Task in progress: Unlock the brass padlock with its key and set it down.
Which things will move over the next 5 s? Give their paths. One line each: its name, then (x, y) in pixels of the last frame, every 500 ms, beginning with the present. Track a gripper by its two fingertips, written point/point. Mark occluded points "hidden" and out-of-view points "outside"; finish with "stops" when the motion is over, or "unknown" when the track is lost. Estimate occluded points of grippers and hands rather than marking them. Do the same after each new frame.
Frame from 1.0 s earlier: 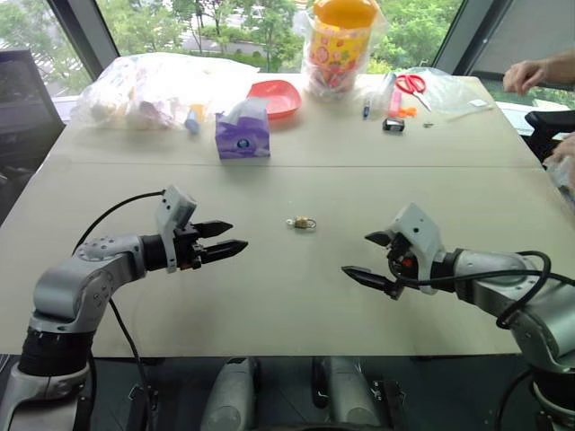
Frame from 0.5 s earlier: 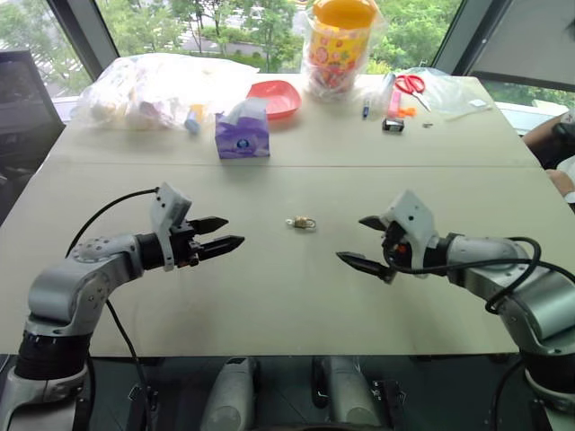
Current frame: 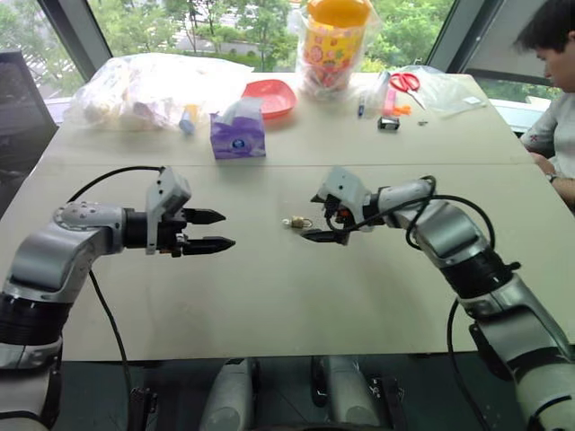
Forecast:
brass padlock: (301, 222) (299, 221) (294, 192) (296, 190) (298, 187) (299, 186) (300, 184) (298, 179) (297, 176) (298, 178) (293, 182)
small silver key: (287, 222) (285, 222) (280, 191) (282, 189) (283, 187) (284, 186) (285, 184) (282, 177) (280, 173) hidden hidden
left gripper: (226, 218)/(236, 242) (239, 220)/(252, 243) (246, 199)/(259, 217) (260, 192)/(268, 204) (274, 184)/(277, 191) (283, 181)/(284, 185) (283, 180)/(286, 186) (278, 176)/(282, 184) (287, 171)/(292, 185) (293, 173)/(295, 181) (287, 179)/(289, 184)
right gripper: (310, 200)/(300, 235) (295, 212)/(288, 233) (286, 188)/(284, 195) (288, 185)/(287, 194) (290, 181)/(289, 193) (291, 180)/(291, 192) (292, 178)/(291, 191) (291, 171)/(290, 186) (291, 168)/(291, 184) (293, 168)/(292, 185) (324, 151)/(303, 194)

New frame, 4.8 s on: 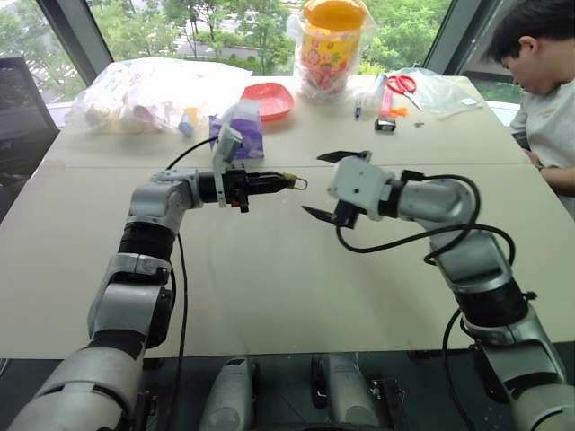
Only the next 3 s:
brass padlock: (294, 181) (291, 184) (292, 189) (290, 189) (291, 189) (292, 192) (296, 193)
right gripper: (316, 158)/(302, 207) (336, 141)/(305, 176) (331, 146)/(302, 181) (346, 136)/(314, 171) (336, 143)/(304, 179) (334, 156)/(306, 192) (361, 171)/(337, 207)

